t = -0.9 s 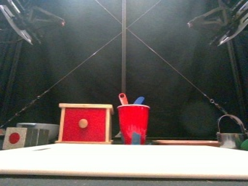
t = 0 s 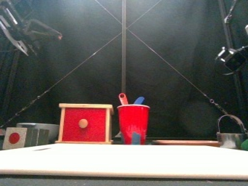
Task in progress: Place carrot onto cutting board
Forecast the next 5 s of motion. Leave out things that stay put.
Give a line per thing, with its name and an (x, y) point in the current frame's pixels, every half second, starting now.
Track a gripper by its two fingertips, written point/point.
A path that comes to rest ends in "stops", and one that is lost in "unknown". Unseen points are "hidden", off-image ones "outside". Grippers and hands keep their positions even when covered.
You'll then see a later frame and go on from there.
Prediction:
orange toy carrot with green leaf: (246, 145) (246, 145) (246, 145) (246, 145) (242, 128) (196, 133) (193, 137) (192, 139) stops
left gripper: (61, 36)/(60, 38) (63, 38)/(62, 40) (65, 40)/(64, 42) (64, 43)/(63, 44) (63, 44)/(62, 45) (64, 46)/(62, 47) (64, 46)/(63, 48) (65, 48)/(63, 49) (64, 52)/(63, 53) (68, 42)/(66, 43) (75, 43)/(74, 44)
right gripper: outside outside outside outside (247, 125)/(247, 126) (176, 130)/(207, 130) (172, 137)/(207, 136) (169, 136)/(202, 136) (161, 95)/(181, 105) (182, 71)/(188, 85) (189, 55)/(187, 69)

